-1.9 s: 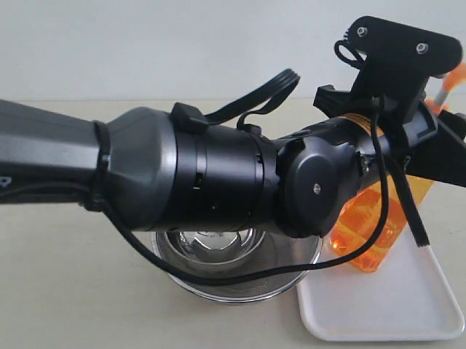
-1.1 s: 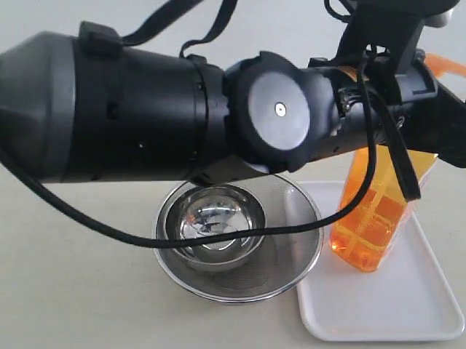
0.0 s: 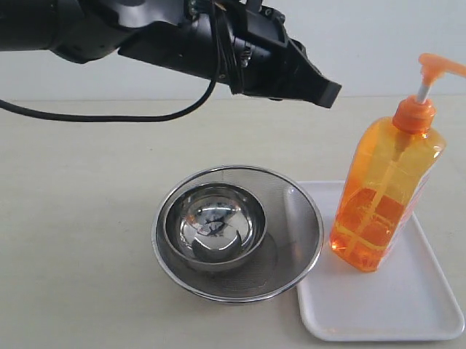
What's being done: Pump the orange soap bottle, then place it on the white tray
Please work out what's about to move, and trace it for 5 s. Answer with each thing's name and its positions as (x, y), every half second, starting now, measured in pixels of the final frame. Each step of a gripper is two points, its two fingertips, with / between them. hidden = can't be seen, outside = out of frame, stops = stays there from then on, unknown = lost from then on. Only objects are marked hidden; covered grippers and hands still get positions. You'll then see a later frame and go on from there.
robot's left gripper: (310, 73)/(313, 74) (262, 121)/(264, 123) (315, 119)/(318, 121) (333, 157)/(336, 159) (321, 145)/(323, 147) (332, 157)/(335, 159) (344, 145)/(346, 148) (350, 149)/(352, 151) (363, 170)/(365, 173) (353, 160)/(355, 163) (318, 119)/(321, 121)
robot's right gripper: outside outside outside (465, 175)/(465, 175) outside (448, 155)/(448, 155) (427, 181)/(427, 181) (426, 153)/(426, 153) (431, 148)/(431, 148) (426, 150)/(426, 150) outside

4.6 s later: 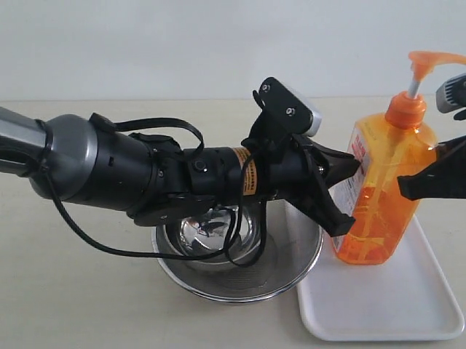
robot's left gripper: (352, 159)/(355, 162) (300, 111)/(303, 113) (213, 93)/(216, 95) (205, 101)/(208, 103) (205, 100)/(208, 102) (205, 100)/(208, 102) (205, 100)/(208, 102) (205, 100)/(208, 102) (205, 100)/(208, 102) (205, 100)/(208, 102) (190, 85)/(193, 87)
robot's right gripper: (431, 149)/(431, 149) outside outside outside outside outside outside outside stops

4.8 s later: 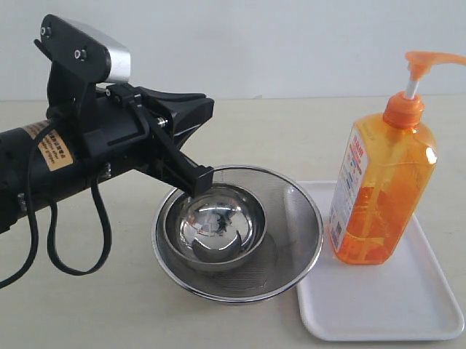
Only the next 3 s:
robot's left gripper: (204, 98)/(207, 100) (118, 64)/(121, 66) outside outside outside stops

